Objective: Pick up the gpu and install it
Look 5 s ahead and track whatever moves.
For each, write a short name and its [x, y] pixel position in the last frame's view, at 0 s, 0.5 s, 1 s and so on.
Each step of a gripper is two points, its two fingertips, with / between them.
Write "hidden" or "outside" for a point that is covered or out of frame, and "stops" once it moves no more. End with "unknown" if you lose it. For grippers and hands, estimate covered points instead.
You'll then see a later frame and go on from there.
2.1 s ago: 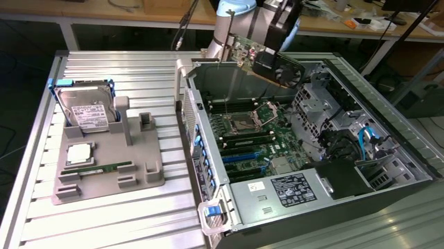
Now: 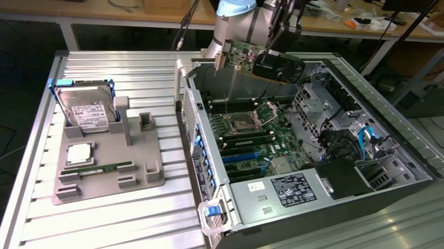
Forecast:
graphics card with black fan: [261, 62] [260, 62] [259, 62] [259, 63] [258, 63] [257, 64] [257, 64] [257, 64] [257, 64] [256, 66] [255, 70]
black robot gripper: [268, 62]/[270, 57] [267, 62]/[269, 58] [266, 63]/[267, 58] [266, 63]/[267, 59] [266, 64]/[266, 60] [266, 64]/[266, 60] [266, 65]/[266, 61] [266, 66]/[266, 62] [266, 66]/[266, 62] [266, 67]/[265, 63] [264, 71]/[263, 67]

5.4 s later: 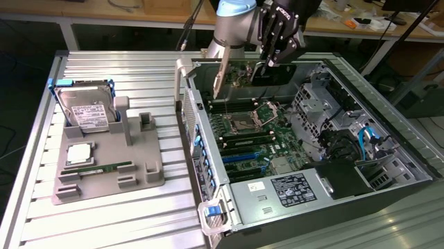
graphics card with black fan: [254, 74] [254, 75] [254, 76] [254, 77] [254, 79] [253, 81] [253, 83] [252, 86] [252, 88] [252, 91] [252, 94]
black robot gripper: [263, 75]/[262, 71] [263, 76]/[262, 72] [263, 77]/[262, 73] [262, 79]/[262, 75] [262, 80]/[262, 76] [262, 82]/[261, 78] [261, 85]/[260, 81] [260, 87]/[259, 83] [260, 90]/[259, 86] [260, 93]/[259, 89] [260, 96]/[259, 91]

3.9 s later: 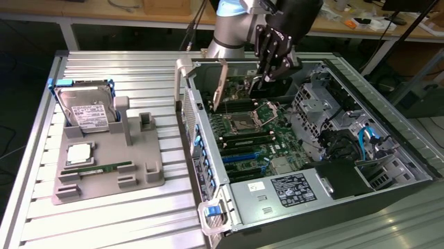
graphics card with black fan: [252, 88] [252, 91] [252, 94] [252, 97] [251, 101] [251, 102] [251, 104] [251, 106] [252, 108] stops
black robot gripper: [259, 89]/[259, 85] [260, 92]/[259, 88] [260, 95]/[259, 91] [260, 98]/[259, 94] [259, 102]/[258, 98] [258, 104]/[258, 100] [258, 106]/[258, 101] [259, 107]/[258, 103] [259, 109]/[259, 105] [260, 112]/[260, 108] [261, 113]/[260, 109]

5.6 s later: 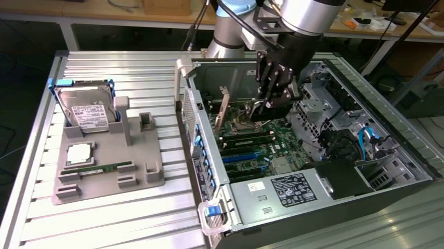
graphics card with black fan: [253, 111] [252, 112] [252, 113] [251, 114] [251, 115] [251, 117] [251, 118] [251, 120] [251, 122] [252, 124] [253, 126]
black robot gripper: [261, 113]/[260, 109] [260, 114]/[260, 110] [260, 115]/[259, 111] [260, 116]/[259, 112] [259, 117]/[259, 113] [259, 119]/[258, 115] [258, 121]/[257, 117] [258, 123]/[257, 119] [258, 125]/[257, 121] [258, 127]/[258, 123] [259, 129]/[258, 125]

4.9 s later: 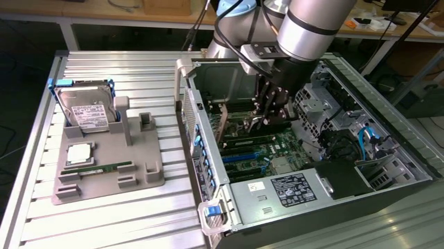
graphics card with black fan: [253, 126] [253, 126] [252, 127] [250, 128] [249, 130] [248, 132] [249, 134] stops
black robot gripper: [259, 129]/[258, 125] [259, 129]/[258, 125] [258, 129]/[257, 125] [257, 131]/[256, 127] [255, 133]/[254, 129] [255, 135]/[254, 130] [255, 136]/[254, 132] stops

